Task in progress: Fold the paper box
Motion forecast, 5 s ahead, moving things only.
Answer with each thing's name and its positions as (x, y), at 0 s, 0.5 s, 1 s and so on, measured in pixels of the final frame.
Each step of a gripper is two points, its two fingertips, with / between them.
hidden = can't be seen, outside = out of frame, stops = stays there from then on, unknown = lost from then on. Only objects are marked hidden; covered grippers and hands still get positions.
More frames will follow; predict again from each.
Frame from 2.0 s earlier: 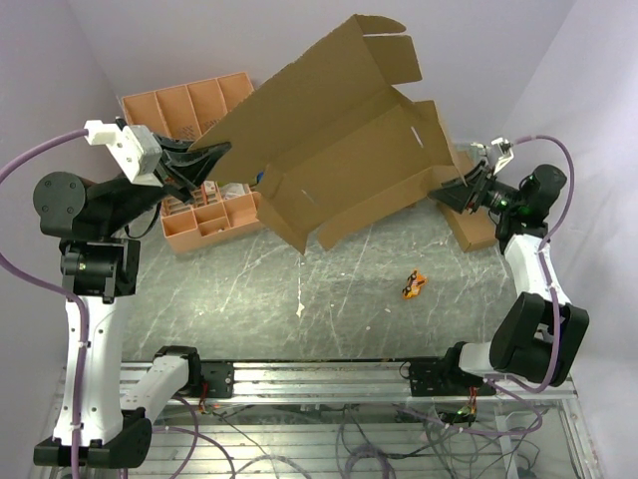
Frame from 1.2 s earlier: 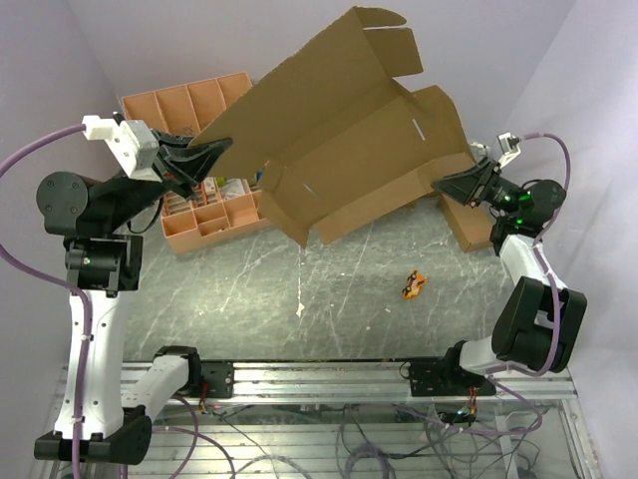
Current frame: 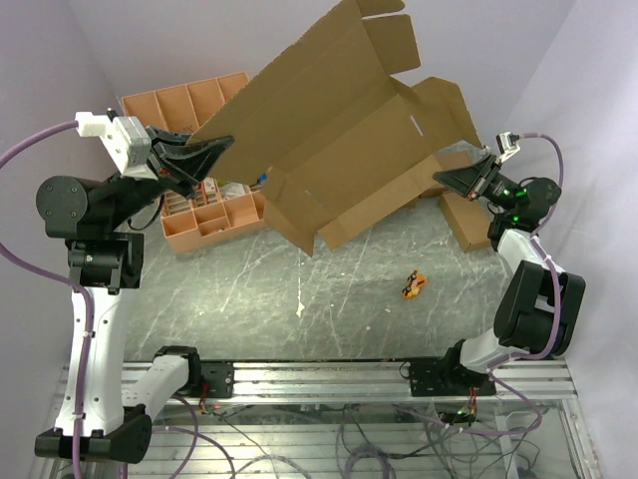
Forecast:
unfolded brown cardboard box: (337, 131) (338, 129) (338, 127) (332, 139) (326, 155) (321, 175) (325, 185) (327, 184) (328, 185) (330, 188) (332, 192)
robot's left gripper: (232, 136)/(232, 136) (235, 139)/(235, 139) (234, 137)/(234, 137) (237, 139)/(237, 139) (240, 154)/(240, 154) (243, 169)/(243, 169) (246, 177)/(246, 177) (247, 179)/(247, 179) (251, 172)/(251, 172) (248, 161)/(248, 161) (258, 158)/(258, 158)
robot's right gripper: (434, 174)/(434, 174) (435, 171)/(435, 172) (435, 172)/(435, 172) (440, 164)/(449, 156) (449, 192)/(472, 162) (423, 209)/(438, 173) (426, 196)/(445, 161) (425, 191)/(433, 178) (425, 188)/(426, 186) (422, 192)/(423, 190) (420, 190)/(421, 189)

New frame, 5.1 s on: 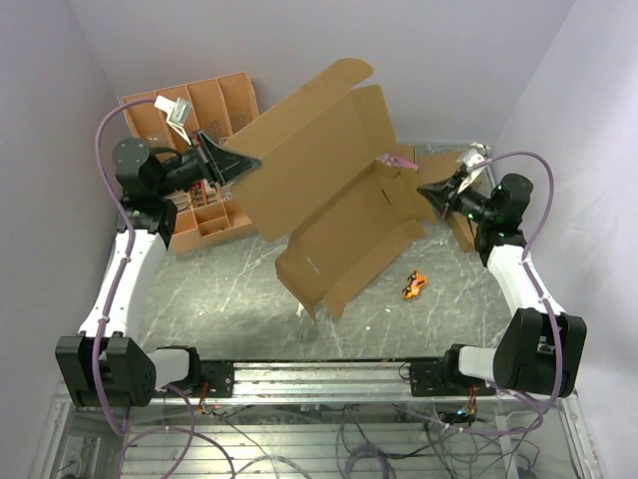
unfolded brown cardboard box: (332, 193) (337, 215) (347, 237) (347, 237) (335, 232) (322, 239) (318, 242) stops
small orange toy car: (414, 284) (417, 287) (427, 295) stops
robot's left gripper: (259, 163)/(259, 163) (275, 182)/(275, 182) (284, 202)/(284, 202) (274, 196)/(274, 196) (258, 193)/(258, 193) (243, 199)/(243, 199) (241, 205)/(241, 205) (244, 203)/(244, 203) (260, 207)/(260, 207) (270, 219)/(270, 219) (258, 211)/(258, 211)
robot's right gripper: (417, 188)/(419, 187) (404, 195)/(406, 194) (402, 205)/(403, 204) (409, 205)/(427, 191) (404, 283)/(402, 245) (404, 287)/(396, 252) (395, 312)/(379, 281) (381, 300)/(375, 291) (363, 286)/(362, 284) stops

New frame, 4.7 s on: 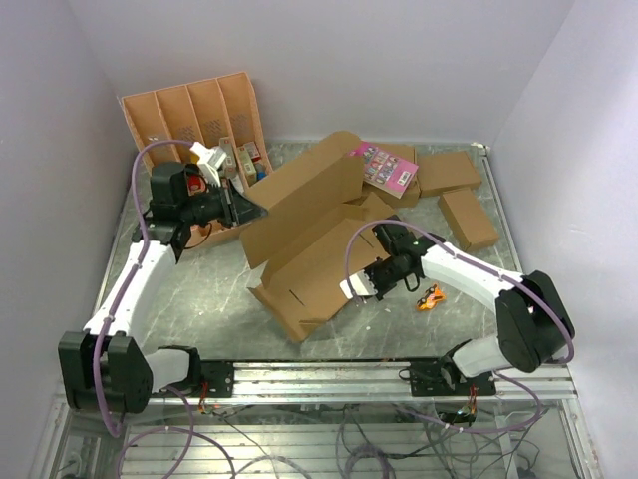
unfolded brown cardboard box: (316, 237) (314, 239) (317, 239) (319, 239) (317, 234) (317, 234) (321, 237) (324, 240) (328, 241) (333, 240) (345, 244)
robot's left gripper: (267, 213)/(267, 213) (255, 215)/(257, 216) (254, 220)/(259, 222) (259, 216)/(265, 220) (255, 198)/(265, 206) (262, 210)/(270, 217) (265, 213)/(265, 213) (287, 224)/(287, 224) (293, 235)/(293, 235) (287, 220)/(287, 220) (282, 217)/(282, 217)
robot's right gripper: (363, 289)/(362, 287) (362, 289)/(361, 287) (360, 288)/(359, 286) (359, 288)/(359, 286) (359, 287)/(358, 285) (359, 287)/(358, 285) (360, 288)/(359, 286) (359, 280)/(358, 278) (359, 277)/(359, 275) (375, 283)/(371, 261) (396, 247)/(408, 215)

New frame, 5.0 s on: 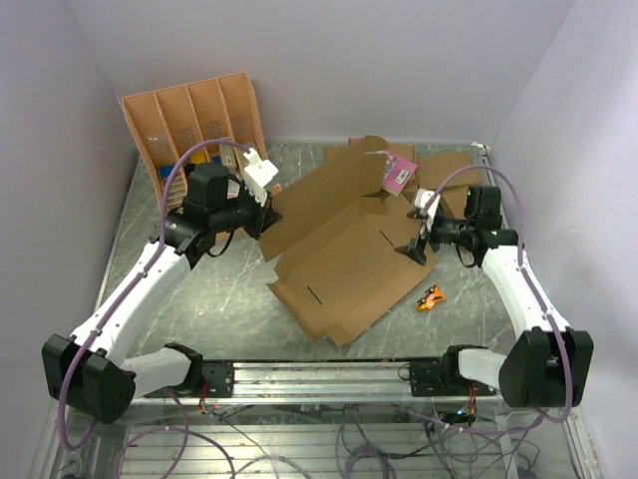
unfolded brown cardboard box: (345, 244) (346, 238) (344, 234) (344, 235) (343, 219) (339, 218) (333, 230) (326, 242) (321, 229) (316, 208) (313, 222)
robot's left gripper: (282, 217)/(282, 217) (280, 211)/(280, 211) (282, 204)/(282, 204) (282, 207)/(282, 207) (279, 193)/(279, 193) (273, 180)/(273, 180) (273, 213)/(273, 213) (275, 234)/(275, 234) (276, 230)/(276, 230) (275, 180)/(275, 180) (274, 209)/(274, 209)
robot's right gripper: (395, 248)/(407, 216) (415, 215)/(434, 201) (406, 220)/(418, 215) (403, 225)/(408, 223) (416, 223)/(416, 223) (409, 204)/(410, 203) (393, 213)/(394, 212) (390, 229)/(391, 228) (389, 232)/(390, 230) (372, 205)/(373, 204) (367, 217)/(368, 216)

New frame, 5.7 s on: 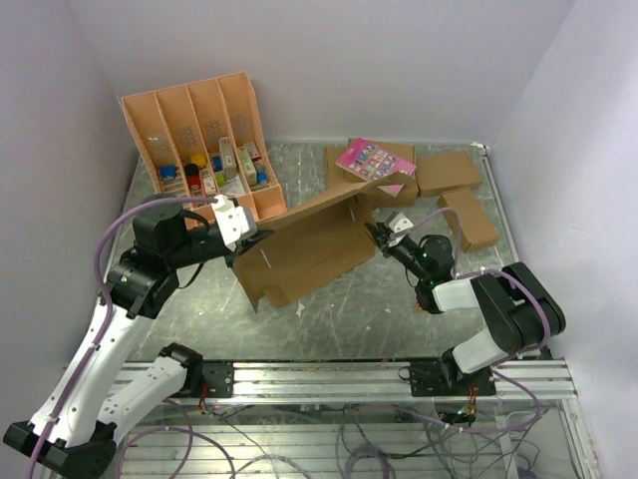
unfolded brown cardboard box: (310, 239) (308, 251) (310, 253) (316, 258) (323, 262) (327, 265) (326, 249) (318, 210) (311, 221) (315, 231) (313, 235)
robot's left gripper: (274, 232)/(274, 232) (274, 235)/(274, 235) (275, 236)/(275, 236) (275, 234)/(275, 234) (276, 233)/(276, 233) (276, 230)/(276, 230) (277, 217)/(277, 217) (274, 175)/(274, 175) (277, 209)/(277, 209) (278, 221)/(278, 221) (274, 228)/(274, 228)
robot's right gripper: (364, 223)/(367, 221) (359, 234)/(363, 229) (363, 232)/(368, 222) (363, 219)/(370, 209) (369, 217)/(374, 209) (380, 222)/(386, 214) (382, 211)/(383, 209) (373, 180)/(375, 179) (366, 202)/(368, 201) (370, 223)/(371, 221) (370, 229)/(372, 227)

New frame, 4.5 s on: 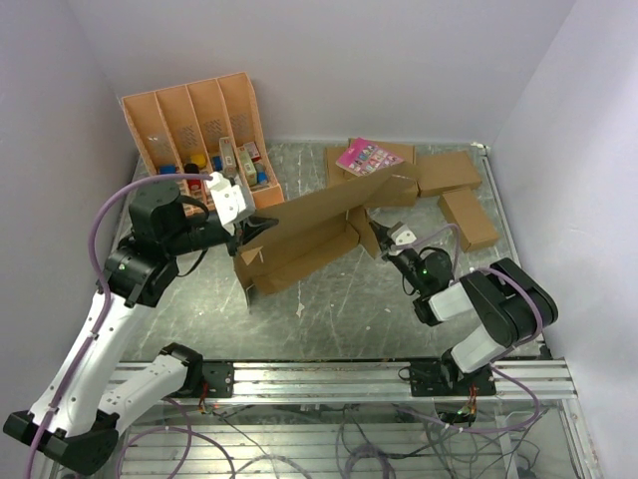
unfolded brown cardboard box: (315, 231) (313, 235) (312, 236) (312, 236) (309, 236) (304, 237) stops
robot's left gripper: (278, 221)/(278, 221) (275, 227)/(275, 227) (271, 236)/(271, 236) stops
robot's right gripper: (370, 222)/(371, 221) (370, 229)/(372, 227) (369, 222)/(371, 221) (369, 224)/(371, 223) (363, 230)/(366, 227) (350, 248)/(358, 231) (362, 260)/(368, 235) (378, 226)/(384, 217) (362, 225)/(367, 215) (355, 229)/(359, 215) (354, 228)/(360, 212)

